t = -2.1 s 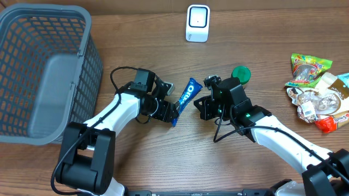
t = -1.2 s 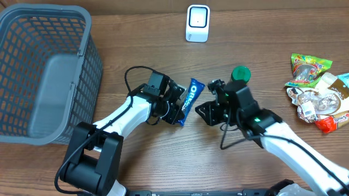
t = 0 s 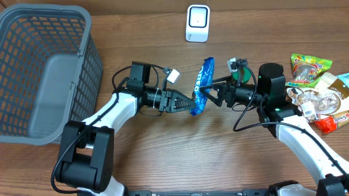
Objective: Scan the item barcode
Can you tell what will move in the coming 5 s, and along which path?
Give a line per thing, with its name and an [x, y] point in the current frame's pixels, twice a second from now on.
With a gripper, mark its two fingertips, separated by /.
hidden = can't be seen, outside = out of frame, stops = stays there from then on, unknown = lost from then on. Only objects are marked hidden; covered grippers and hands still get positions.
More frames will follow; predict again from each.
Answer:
blue Oreo pack: [203, 86] [205, 88] [209, 91] [210, 93] [206, 102] [202, 112] [204, 113] [203, 112] [197, 114] [196, 114] [193, 112]
robot's left gripper: [195, 105]/[195, 106] [195, 105]/[195, 105] [201, 110]/[201, 110] [198, 106]/[199, 108] [179, 107]/[186, 108] [165, 104]/[172, 105] [168, 95]/[176, 97] [167, 96]/[176, 99] [171, 100]/[177, 102] [172, 102]/[177, 104] [206, 114]/[206, 114]
robot's right gripper: [200, 88]/[207, 82] [207, 84]/[216, 80] [207, 82]/[211, 79] [208, 83]/[210, 82] [199, 93]/[201, 92] [209, 106]/[213, 106] [205, 106]/[211, 106] [189, 99]/[212, 99] [189, 102]/[204, 103] [215, 99]/[235, 100] [266, 96]/[266, 96]

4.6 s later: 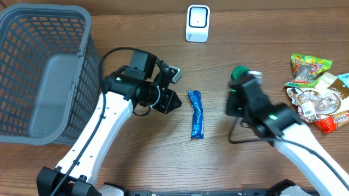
blue Oreo pack: [196, 114] [192, 112] [189, 109] [185, 107] [183, 105] [182, 103] [181, 101] [181, 101] [181, 102] [182, 102] [183, 105]
robot's left gripper: [177, 103]/[180, 104] [209, 117]/[209, 117] [202, 119]/[202, 119] [191, 111]/[191, 111] [188, 108]/[188, 108] [177, 88]/[177, 88] [148, 83]/[148, 83] [152, 88]/[153, 88] [164, 91]/[164, 91] [170, 97]/[170, 97] [181, 105]/[181, 105]
robot's right gripper: [234, 97]/[244, 99] [266, 98]/[266, 98] [266, 98]/[266, 98] [266, 99]/[266, 99] [264, 99]/[264, 99] [258, 97]/[258, 97] [239, 98]/[239, 98] [201, 105]/[204, 104] [187, 110]/[195, 108] [196, 113]/[196, 113] [197, 114]/[197, 114]

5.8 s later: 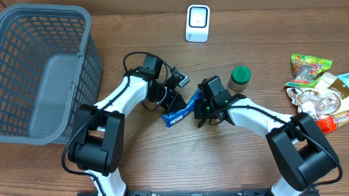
blue Oreo pack: [184, 109] [185, 109] [186, 109] [187, 108] [189, 106] [191, 104] [191, 103] stops
robot's left gripper: [183, 105]/[183, 105] [167, 104]/[167, 104] [174, 112]/[175, 112] [186, 108]/[186, 108] [191, 101]/[191, 101] [192, 98]/[193, 98] [181, 99]/[190, 103] [170, 109]/[190, 110] [180, 103]/[198, 101] [187, 103]/[194, 101] [191, 101]/[191, 101]
robot's right gripper: [197, 110]/[197, 110] [192, 107]/[192, 107] [190, 105]/[190, 105] [191, 103]/[191, 103] [193, 104]/[193, 104] [221, 94]/[221, 94] [237, 84]/[237, 84] [238, 84]/[238, 84] [236, 85]/[237, 85] [237, 85]/[237, 85] [239, 88]/[239, 88]

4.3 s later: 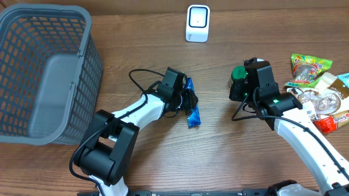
blue Oreo pack: [191, 103] [192, 102] [193, 88] [192, 55] [192, 22] [200, 8] [204, 5] [203, 2] [243, 17] [290, 53] [309, 82]
robot's left gripper: [186, 103]/[196, 101] [189, 102]/[192, 102] [191, 99]/[191, 99] [197, 64]/[197, 64] [190, 13]/[190, 13] outside outside outside [250, 17]/[250, 17] [277, 50]/[277, 50] [322, 87]/[322, 87]
robot's right gripper: [237, 85]/[237, 85] [237, 86]/[237, 86] [252, 82]/[255, 82] [262, 98]/[267, 98] [262, 99]/[267, 99] [262, 99]/[268, 100] [262, 99]/[268, 100] [262, 99]/[268, 100] [298, 103]/[305, 105] outside outside

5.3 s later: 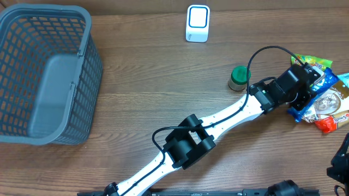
blue Oreo pack: [314, 94] [300, 97] [287, 100] [277, 102] [277, 102] [277, 102] [278, 103] [284, 107] [305, 113] [317, 119] [316, 118]
brown and white snack bag: [322, 99] [323, 98] [323, 98] [324, 97] [324, 97] [324, 97] [324, 97] [326, 96] [337, 90] [341, 85] [341, 85]
red and tan packet: [335, 121] [335, 121] [335, 120] [335, 120] [335, 120] [335, 120] [335, 120] [336, 119] [342, 118] hidden [344, 118]
robot's left gripper: [313, 93]/[313, 93] [292, 85]/[313, 102] [253, 36]/[279, 51] [211, 51]/[235, 66] [207, 65]/[228, 80] [190, 56]/[214, 72] [182, 52]/[207, 66] [182, 53]/[207, 67] [182, 53]/[207, 67] [182, 53]/[207, 67] [184, 50]/[210, 64]
robot's right gripper: outside outside [345, 133]/outside [296, 118]/[306, 122] [265, 108]/[265, 108] [262, 93]/[262, 93] [258, 95]/[258, 95] [264, 104]/[264, 104] [298, 108]/[298, 108] [313, 112]/[313, 112] [302, 93]/[302, 93]

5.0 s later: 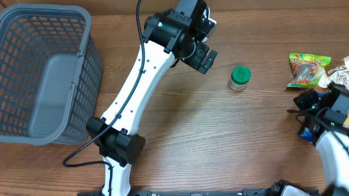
jar with green lid: [239, 78] [239, 78] [239, 78] [239, 78] [239, 78] [239, 78] [239, 78] [239, 79] [238, 81] [237, 86] [237, 90]
robot's left gripper: [184, 50]/[210, 64] [194, 55]/[216, 71] [228, 71]/[240, 90] [246, 57]/[251, 82] [238, 63]/[237, 87] [244, 57]/[239, 82] [248, 60]/[242, 85] [245, 66]/[240, 90] [243, 71]/[239, 88] [239, 79]/[237, 92] [240, 83]/[238, 95]
robot's right gripper: [302, 93]/[302, 93] [291, 95]/[291, 95] [267, 104]/[284, 110] [267, 103]/[284, 110] [266, 105]/[284, 111] [266, 105]/[284, 111] [265, 105]/[284, 111] [263, 105]/[282, 111] stops

